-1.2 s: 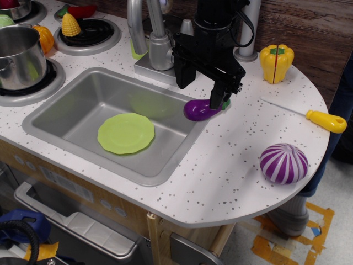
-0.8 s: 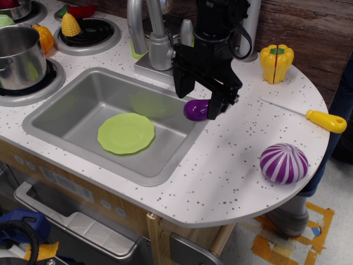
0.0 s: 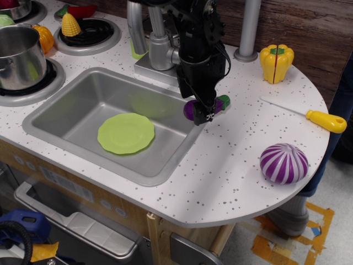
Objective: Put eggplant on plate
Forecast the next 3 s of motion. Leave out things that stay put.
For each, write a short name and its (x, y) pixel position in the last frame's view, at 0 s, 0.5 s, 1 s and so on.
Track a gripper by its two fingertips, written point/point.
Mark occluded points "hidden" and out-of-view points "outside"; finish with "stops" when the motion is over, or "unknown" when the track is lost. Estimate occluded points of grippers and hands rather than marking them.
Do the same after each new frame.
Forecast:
purple toy eggplant: (204, 109) (204, 109) (204, 109) (205, 109) (203, 112) (194, 118) (184, 115)
black robot gripper: (186, 97)/(198, 124) (190, 98)/(200, 123) (193, 99)/(202, 123) (196, 103)/(205, 123) (195, 107)/(204, 126) (188, 112)/(198, 132) (178, 109)/(189, 130)

